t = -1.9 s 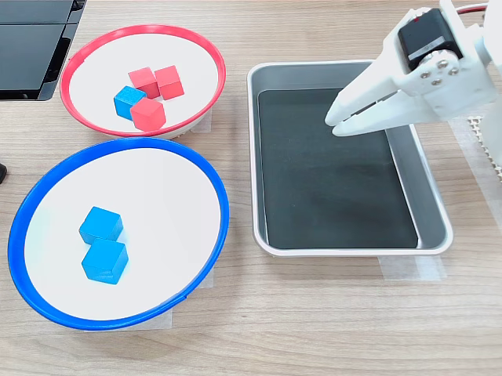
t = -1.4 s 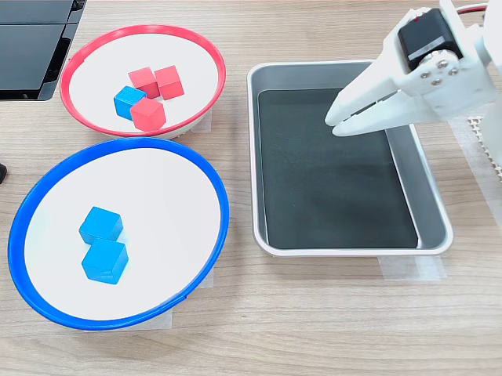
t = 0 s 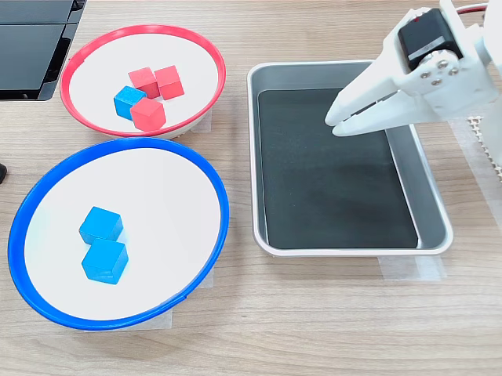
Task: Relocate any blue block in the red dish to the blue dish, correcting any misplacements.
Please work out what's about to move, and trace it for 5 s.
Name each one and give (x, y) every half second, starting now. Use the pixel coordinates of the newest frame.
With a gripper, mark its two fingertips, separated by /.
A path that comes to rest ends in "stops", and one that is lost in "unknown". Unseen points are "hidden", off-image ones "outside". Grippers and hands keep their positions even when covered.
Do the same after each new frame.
blue block: (129, 103) (129, 103) (129, 103) (129, 103) (129, 103) (129, 103) (129, 103) (128, 102) (124, 100) (117, 83) (113, 47)
gripper: (339, 131)/(339, 131) (335, 90)/(334, 89) (230, 69)/(230, 68) (194, 82)/(194, 82) (166, 84)/(154, 78) (160, 99)/(135, 86) (157, 110)/(133, 98) (142, 110)/(118, 98) (137, 112)/(123, 104) (137, 104)/(136, 103) (103, 28)/(102, 27)

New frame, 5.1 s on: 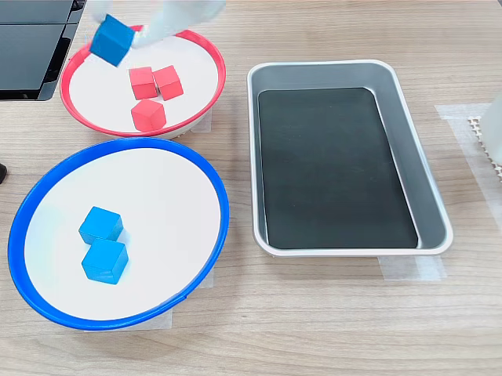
blue block: (112, 40) (169, 138) (142, 203) (145, 221) (147, 232) stops
gripper: (119, 43)/(118, 42) (188, 138)/(186, 138) (161, 209)/(160, 209) (172, 229)/(169, 229) (159, 183)/(146, 180) (201, 61)/(200, 61) (311, 108)/(310, 108) (320, 130)/(320, 130) (329, 139)/(329, 138) stops

